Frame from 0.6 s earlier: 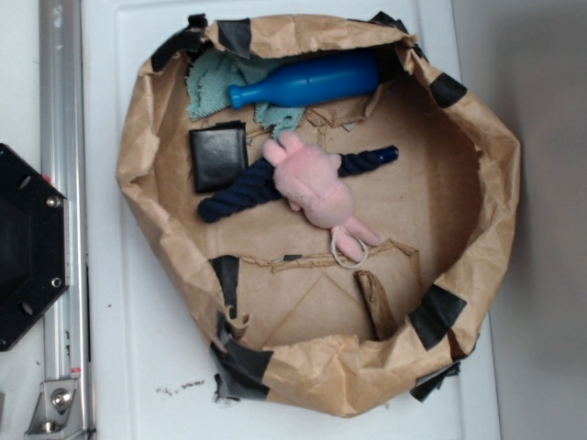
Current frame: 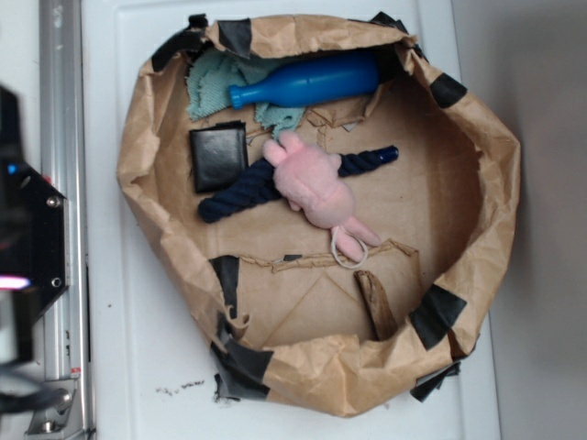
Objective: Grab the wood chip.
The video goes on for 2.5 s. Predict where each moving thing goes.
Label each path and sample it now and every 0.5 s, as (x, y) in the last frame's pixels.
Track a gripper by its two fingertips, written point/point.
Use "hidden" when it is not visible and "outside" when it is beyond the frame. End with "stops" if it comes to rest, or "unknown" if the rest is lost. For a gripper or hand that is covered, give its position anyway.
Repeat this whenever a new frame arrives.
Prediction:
black robot gripper: outside outside (390, 197)/(298, 316) (404, 207)/(291, 314) (409, 225)/(301, 318) (430, 256)/(335, 333)

